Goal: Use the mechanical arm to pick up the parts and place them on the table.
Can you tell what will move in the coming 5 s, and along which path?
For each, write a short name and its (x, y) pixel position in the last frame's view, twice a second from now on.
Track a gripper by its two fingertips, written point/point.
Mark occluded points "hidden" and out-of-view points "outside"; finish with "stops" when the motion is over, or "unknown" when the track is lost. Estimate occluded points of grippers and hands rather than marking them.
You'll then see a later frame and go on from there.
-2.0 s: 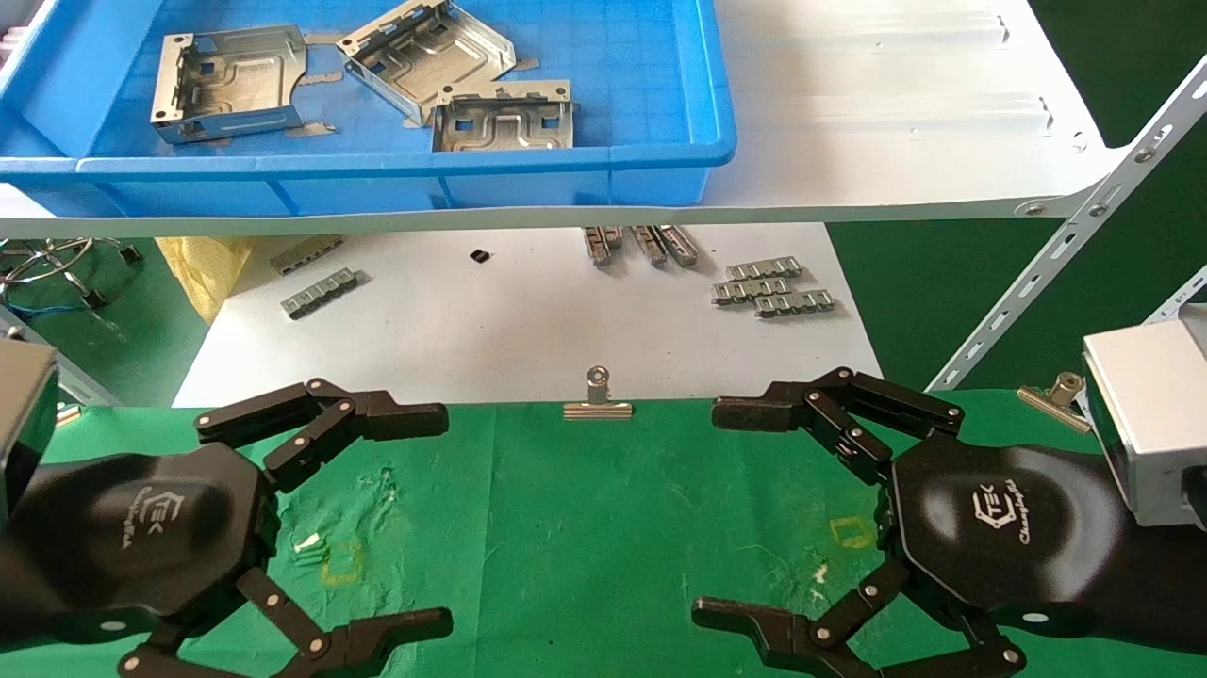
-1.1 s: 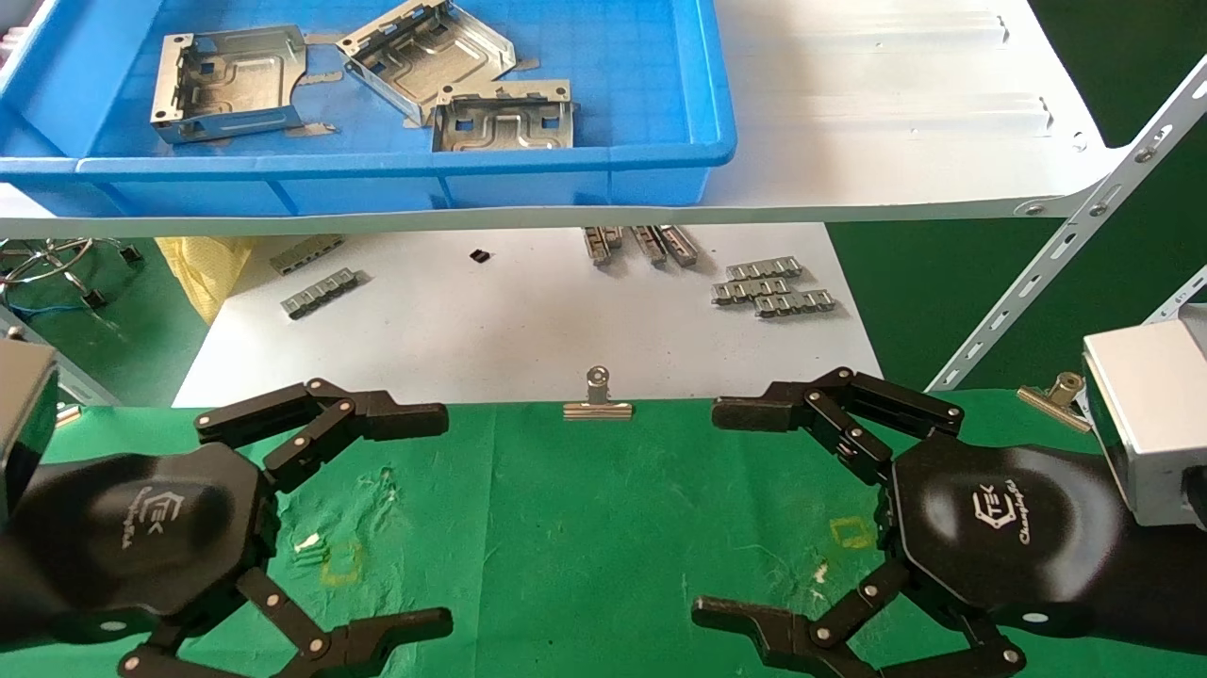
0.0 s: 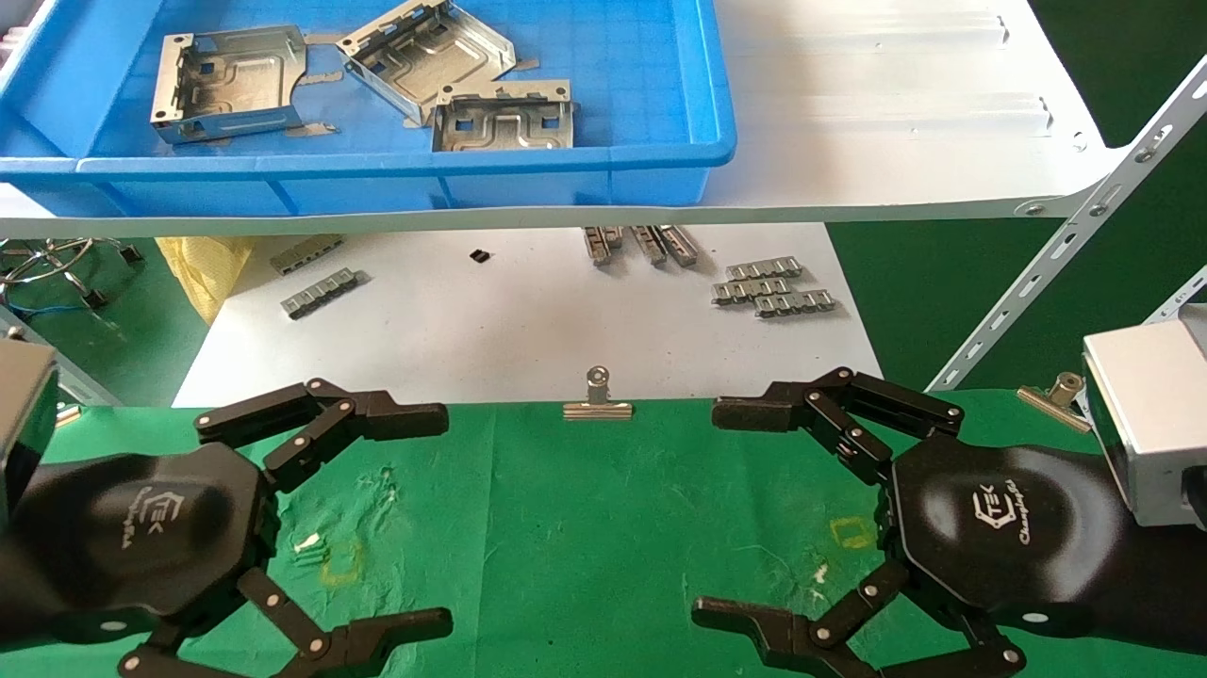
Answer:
stamped metal bracket: (426, 58) (426, 58) (426, 58) (426, 58) (426, 58) (426, 58) (426, 58) (426, 58) (426, 58) (419, 52) (400, 35)
robot's left gripper: (446, 596)/(441, 429) (446, 596)/(441, 429) (445, 596)/(441, 429) (446, 596)/(441, 429) (446, 596)/(441, 429) (446, 596)/(442, 428) (468, 334)/(439, 210) (438, 3)/outside (430, 52)/outside (400, 42)/(349, 4) (365, 18)/(342, 2)
robot's right gripper: (707, 617)/(712, 417) (707, 616)/(711, 417) (698, 601)/(703, 426) (679, 558)/(684, 456) (672, 520)/(673, 487) (671, 508)/(672, 498) (671, 508)/(672, 498) (671, 508)/(672, 498) (671, 512)/(672, 495) (674, 542)/(678, 469) (691, 589)/(696, 434)

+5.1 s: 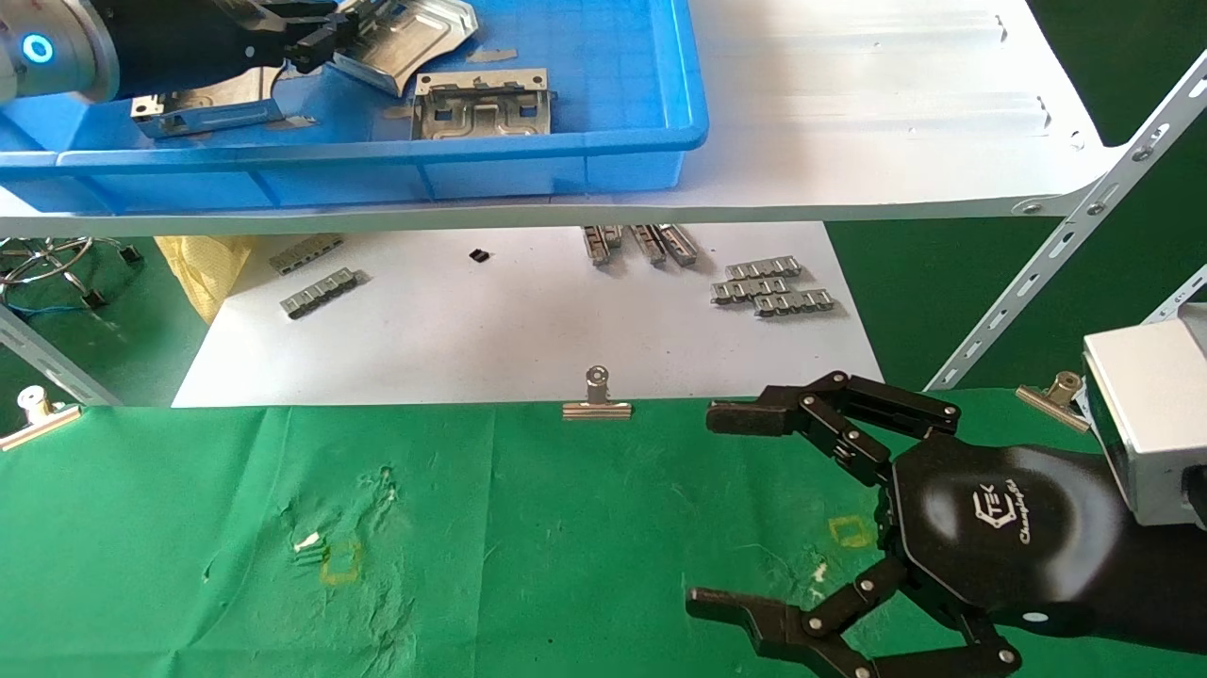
stamped metal bracket: (396, 32) (403, 4) (466, 23) (379, 414) (309, 608) (315, 567) (332, 554) stops
robot's left gripper: (361, 6)/outside outside outside (364, 357)/(364, 340) (307, 530)/(309, 515) (314, 512)/(315, 497) (333, 490)/(332, 460) (322, 511)/(311, 445) (345, 519)/(330, 426) (384, 519)/(370, 412) (414, 531)/(403, 408)
robot's right gripper: (695, 597)/(700, 429) (706, 616)/(711, 418) stops

